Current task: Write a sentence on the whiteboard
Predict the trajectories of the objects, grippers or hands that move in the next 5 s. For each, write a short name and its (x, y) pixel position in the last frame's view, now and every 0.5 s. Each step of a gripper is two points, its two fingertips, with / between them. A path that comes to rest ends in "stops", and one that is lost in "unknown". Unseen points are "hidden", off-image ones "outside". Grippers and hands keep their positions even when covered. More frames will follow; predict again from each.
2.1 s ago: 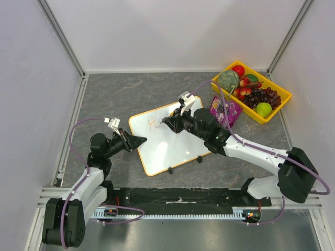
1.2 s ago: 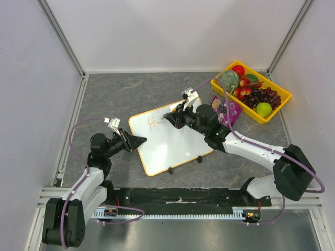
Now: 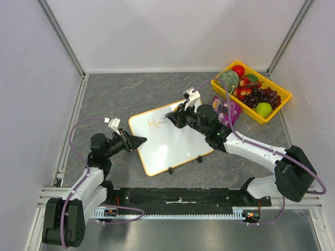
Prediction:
orange and white marker: (170, 113) (171, 114) (172, 117) (174, 112) (174, 112) (175, 119) (176, 119) (174, 112) (175, 110) (177, 113) (177, 114)
robot's right gripper: (168, 114)/(169, 113) (168, 115)/(169, 114) (169, 117)/(170, 117) (171, 113)/(172, 112) (171, 112)/(172, 112) (172, 120)/(173, 119) (173, 122)/(174, 121) (171, 112)/(172, 112) (172, 111)/(173, 110) (174, 113)/(175, 112) (173, 115)/(174, 114)

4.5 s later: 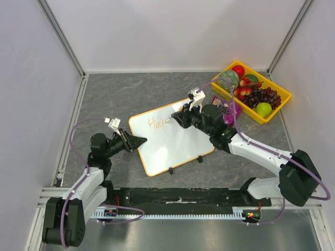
orange and white marker: (177, 113) (177, 114) (178, 113) (180, 113) (182, 118) (181, 116) (179, 110) (181, 110) (183, 111) (182, 113) (185, 110)
robot's right gripper: (173, 114)/(175, 113) (174, 114)/(175, 114) (177, 111)/(178, 111) (177, 111)/(178, 111) (178, 120)/(179, 120) (178, 116)/(179, 116) (176, 110)/(177, 110) (178, 109)/(179, 109) (180, 112)/(181, 111) (178, 114)/(179, 113) (182, 109)/(184, 108)

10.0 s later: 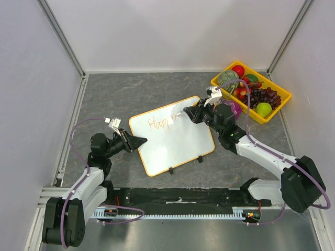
orange and white marker: (189, 108) (190, 108) (193, 113) (194, 111) (192, 109) (194, 107) (194, 108) (193, 111) (196, 110) (198, 106) (198, 106)
robot's right gripper: (186, 108)/(187, 108) (187, 108)/(188, 108) (189, 113)/(190, 113) (190, 111)/(192, 111) (189, 109)/(190, 109) (192, 107)/(193, 106) (190, 106)/(191, 106) (191, 112)/(192, 112) (193, 110)/(194, 110) (195, 105)/(196, 105) (194, 106)/(195, 106)

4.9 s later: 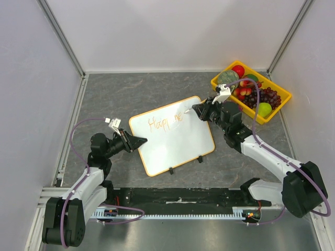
orange and white marker: (198, 106) (198, 107) (199, 110) (196, 110) (201, 106) (203, 104) (202, 105) (203, 108) (203, 109) (204, 109) (209, 111)
robot's right gripper: (194, 106)/(196, 105) (194, 107)/(195, 107) (196, 110)/(197, 110) (192, 110)/(194, 110) (198, 105)/(199, 104) (200, 104)/(201, 104) (198, 105)/(199, 105) (200, 107)/(201, 107) (199, 110)/(200, 110) (202, 106)/(203, 106) (207, 110)/(208, 110)

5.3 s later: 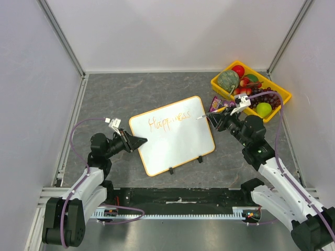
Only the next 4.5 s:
orange and white marker: (211, 113) (211, 117) (207, 121) (190, 127) (172, 132) (163, 135) (162, 135) (163, 138) (162, 135) (161, 131)
robot's right gripper: (208, 113)/(209, 113) (208, 120)/(209, 119) (206, 121)/(207, 120) (187, 128)/(188, 127) (166, 132)/(167, 131) (159, 136)/(160, 135) (158, 135)/(160, 134) (161, 140)/(162, 139) (161, 137)/(162, 136) (158, 131)/(159, 130)

